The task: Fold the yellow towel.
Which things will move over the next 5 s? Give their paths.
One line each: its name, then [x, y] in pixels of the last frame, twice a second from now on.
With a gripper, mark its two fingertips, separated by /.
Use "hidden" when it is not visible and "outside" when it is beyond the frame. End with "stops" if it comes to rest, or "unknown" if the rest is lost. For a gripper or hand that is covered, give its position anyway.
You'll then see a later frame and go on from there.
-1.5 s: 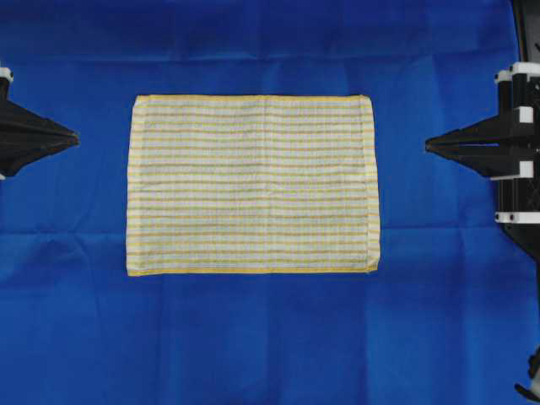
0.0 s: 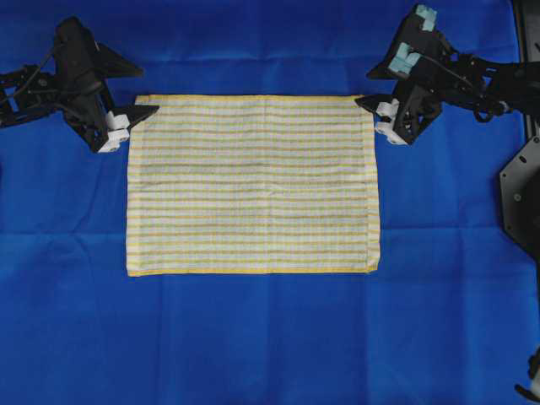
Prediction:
yellow striped towel: [253, 185] [253, 181] [252, 176] [252, 182] [252, 188] [251, 204] [250, 216] stops
robot's left gripper: [139, 71]/[156, 111] [142, 85]/[153, 108] [145, 95]/[148, 99] [148, 91]/[151, 95] [149, 108]/[151, 113] [143, 172]/[143, 178] [132, 218]/[132, 224] [134, 224]/[133, 230] [134, 207]/[130, 250] [137, 155]/[143, 193] [136, 156]/[141, 192]
robot's right gripper: [355, 103]/[374, 74] [354, 106]/[370, 85] [358, 97]/[362, 92] [359, 89]/[363, 83] [359, 116]/[363, 110] [366, 168]/[369, 161] [367, 217]/[368, 210] [365, 230]/[366, 222] [365, 265]/[369, 215] [356, 202]/[368, 160] [357, 197]/[373, 158]

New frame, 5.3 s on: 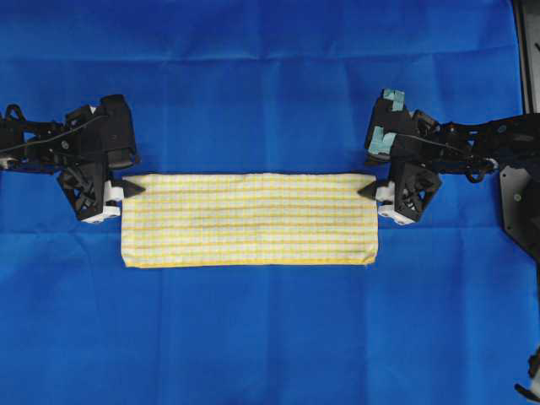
yellow striped towel: [249, 219] [249, 214] [251, 195] [249, 162] [254, 140] [266, 125] [301, 126] [325, 130] [341, 134] [332, 140] [308, 155]
robot's left gripper: [135, 161]/[139, 191] [138, 174]/[139, 179] [138, 160]/[138, 165] [135, 150]/[136, 155] [157, 184]/[157, 190] [218, 210]/[218, 215] [293, 233]/[293, 238] [355, 240]/[354, 246] [367, 247]/[367, 253] [362, 250]/[362, 256] [300, 263]/[299, 269]
robot's right gripper: [360, 195]/[372, 164] [363, 181]/[366, 175] [370, 170]/[372, 162] [373, 161]/[374, 153] [354, 71]/[358, 65] [326, 11]/[331, 6] outside outside outside [332, 5]/outside [283, 26]/[287, 20]

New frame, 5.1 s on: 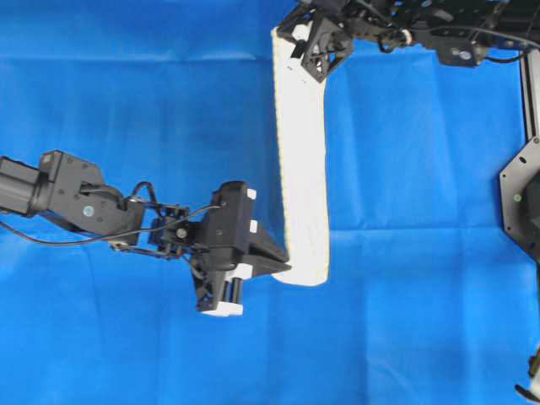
yellow striped towel: [302, 159] [289, 164] [269, 165] [267, 165] [267, 165] [267, 165] [267, 165] [267, 165] [265, 156] [264, 154] [264, 149]
robot's left gripper: [290, 265]/[289, 270] [274, 269]/[274, 275] [254, 248]/[251, 293] [208, 193]/[208, 236] [209, 111]/[218, 162] [211, 97]/[223, 147] [214, 35]/[234, 79] [213, 28]/[235, 65] [228, 40]/[232, 47] [230, 42]/[232, 46] [235, 36]/[238, 40]
robot's right gripper: [277, 28]/[281, 22] [255, 39]/[259, 33] [241, 50]/[264, 18] [274, 42]/[298, 9] [317, 90]/[336, 51] [304, 87]/[324, 48] [300, 48]/[326, 17] [289, 53]/[315, 27] [301, 46]/[306, 42] [300, 44]/[305, 40] [298, 32]/[303, 28]

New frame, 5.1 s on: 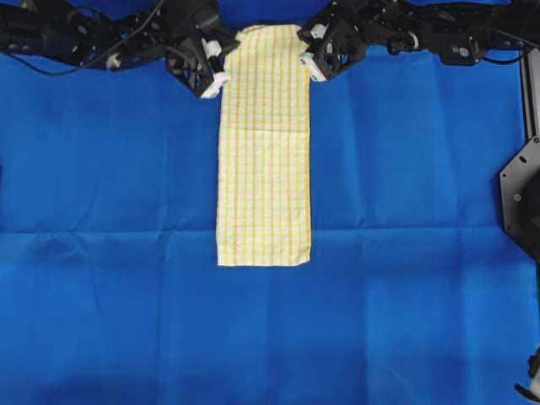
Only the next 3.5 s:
yellow striped towel: [264, 148] [264, 175] [264, 196] [263, 204] [263, 205] stops
robot's left gripper: [235, 41]/[238, 45] [227, 110]/[229, 115] [225, 195]/[225, 201] [221, 236]/[221, 242] [223, 239]/[223, 246] [210, 220]/[208, 258] [141, 195]/[135, 238] [88, 165]/[81, 209]
robot's right gripper: [299, 35]/[304, 30] [302, 106]/[306, 100] [302, 182]/[305, 174] [303, 221]/[304, 213] [300, 238]/[301, 230] [296, 264]/[302, 217] [368, 236]/[365, 185] [428, 212]/[423, 161]

